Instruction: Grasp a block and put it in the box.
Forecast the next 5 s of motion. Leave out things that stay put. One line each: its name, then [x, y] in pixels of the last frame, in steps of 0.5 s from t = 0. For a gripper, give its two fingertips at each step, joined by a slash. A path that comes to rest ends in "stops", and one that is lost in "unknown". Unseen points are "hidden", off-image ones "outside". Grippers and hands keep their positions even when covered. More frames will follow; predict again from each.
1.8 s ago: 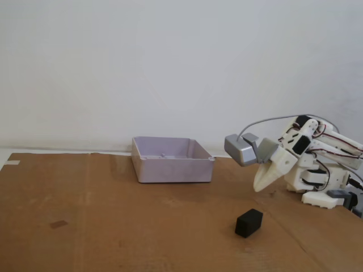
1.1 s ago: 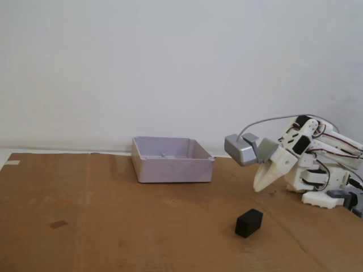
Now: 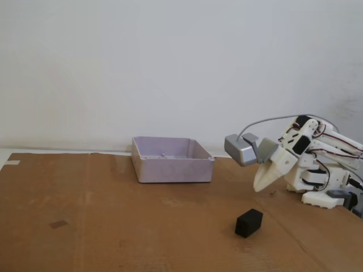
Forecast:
gripper: [253, 189]/[253, 189] [253, 189]/[253, 189] [253, 189]/[253, 189] [253, 189]/[253, 189] [253, 189]/[253, 189] [254, 188]/[254, 188] [257, 182]/[257, 182] [245, 173]/[245, 173] [237, 165]/[237, 165] [233, 158]/[233, 158] [235, 162]/[235, 162]

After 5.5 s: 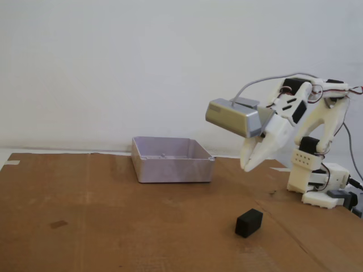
gripper: [241, 167]/[241, 167] [251, 183]/[251, 183] [251, 183]/[251, 183] [251, 183]/[251, 183] [246, 182]/[242, 178] [247, 183]/[234, 169] [248, 193]/[235, 182] [254, 203]/[242, 194] [256, 207]/[241, 198] [260, 218]/[244, 212] [258, 227]/[241, 222]

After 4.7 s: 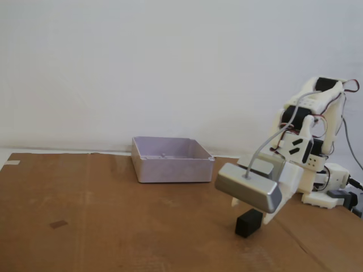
black block: [249, 223] [249, 223] [248, 224] [248, 224] [247, 224] [246, 223] [245, 224] [235, 209] [219, 184] [203, 158] [191, 137]
gripper: [259, 222]/[242, 215] [257, 233]/[240, 229] [255, 239]/[237, 237] [252, 238]/[233, 235] [246, 236]/[240, 235] [246, 236]/[240, 235] [245, 236]/[240, 235] [234, 226]/[228, 223] [217, 212]/[211, 208] [197, 170]/[191, 164] [181, 133]/[177, 125]

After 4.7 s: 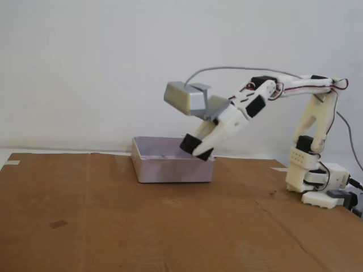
black block: [197, 147] [188, 131] [182, 125] [179, 137] [177, 149] [176, 157] [175, 158] stops
gripper: [190, 153]/[185, 146] [177, 128]/[173, 121] [175, 120]/[171, 113] [171, 141]/[168, 136] [167, 154]/[164, 149] [169, 159]/[166, 154] [169, 159]/[163, 150] [166, 156]/[159, 145] [160, 155]/[153, 143] [153, 145]/[152, 144] [146, 128]/[146, 128]

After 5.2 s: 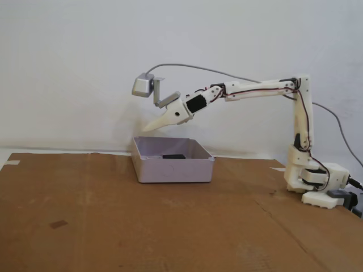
gripper: [145, 126]/[145, 126] [142, 130]/[142, 130] [148, 98]/[148, 98] [173, 112]/[173, 112] [197, 128]/[197, 128] [208, 140]/[208, 140] [218, 151]/[218, 151] [222, 147]/[221, 147] [228, 163]/[228, 163] [240, 181]/[240, 181] [254, 191]/[254, 191]

